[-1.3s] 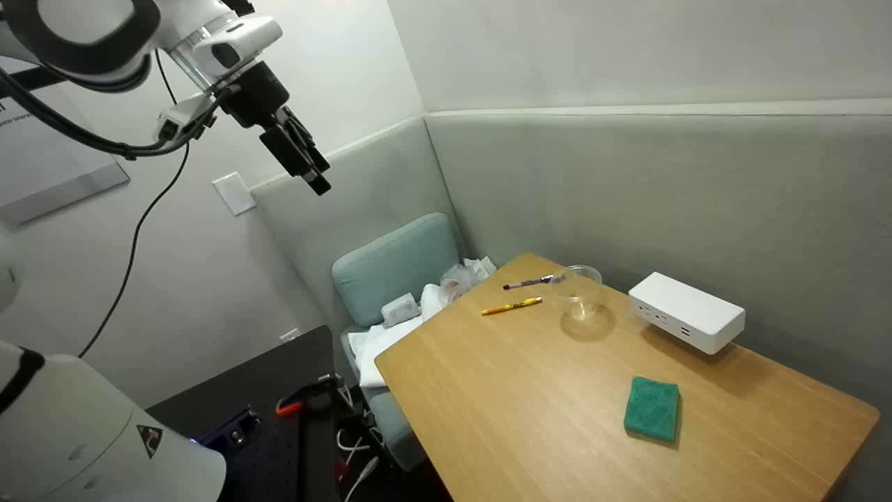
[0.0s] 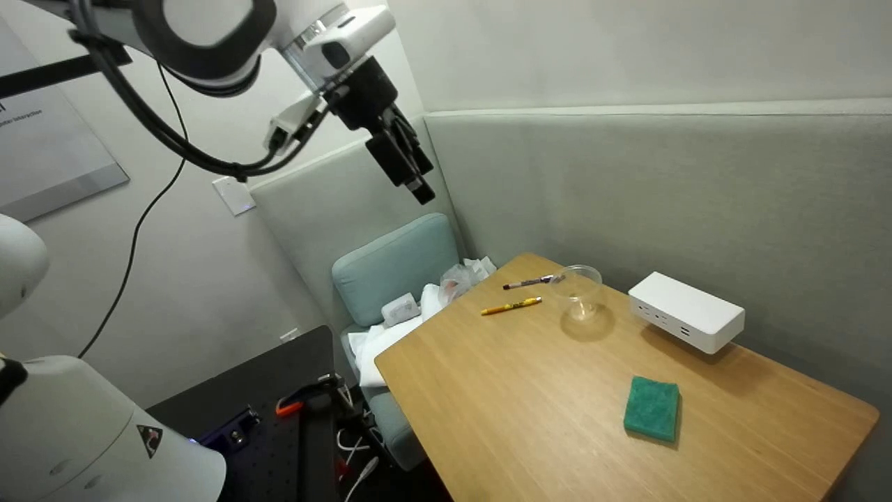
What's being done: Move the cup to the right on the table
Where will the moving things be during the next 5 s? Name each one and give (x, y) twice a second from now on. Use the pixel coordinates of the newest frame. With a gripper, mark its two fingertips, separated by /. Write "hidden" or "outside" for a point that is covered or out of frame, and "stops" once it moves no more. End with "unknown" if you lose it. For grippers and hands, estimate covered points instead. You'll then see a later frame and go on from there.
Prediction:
clear plastic cup: (577, 291) (577, 291) (577, 291) (577, 291) (577, 291) (577, 291) (577, 291) (573, 293) (564, 295) (556, 359) (573, 433)
gripper: (428, 196)/(425, 170) (503, 224)/(497, 190) (509, 240)/(504, 204) (546, 303)/(543, 262) (571, 322)/(566, 284) (579, 318)/(574, 289) (580, 311)/(578, 302) (579, 307)/(579, 305) (563, 311)/(563, 308) (548, 371)/(550, 368) (546, 465)/(549, 461)

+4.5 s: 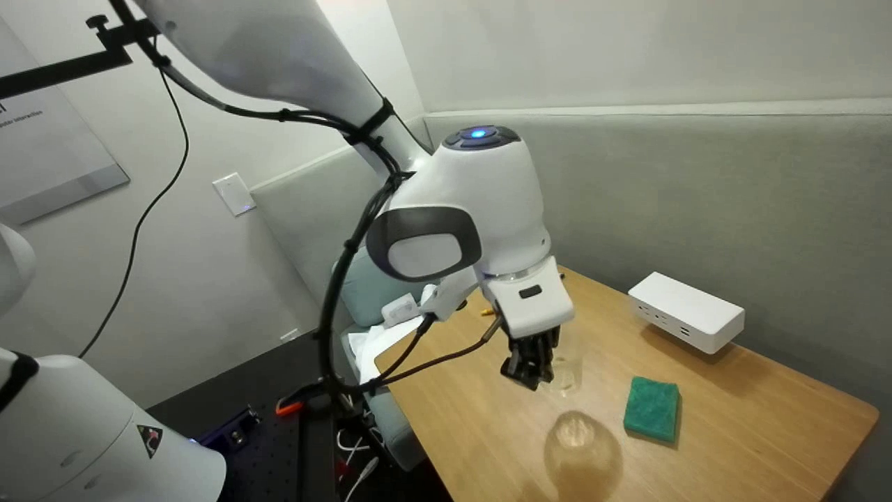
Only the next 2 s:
clear plastic cup: (556, 364) (574, 438) (587, 446) (599, 449) (610, 452)
gripper: (546, 378)/(548, 375) (547, 468)/(550, 464) (571, 478)/(574, 475) (585, 485)/(593, 477) (559, 468)/(594, 426)

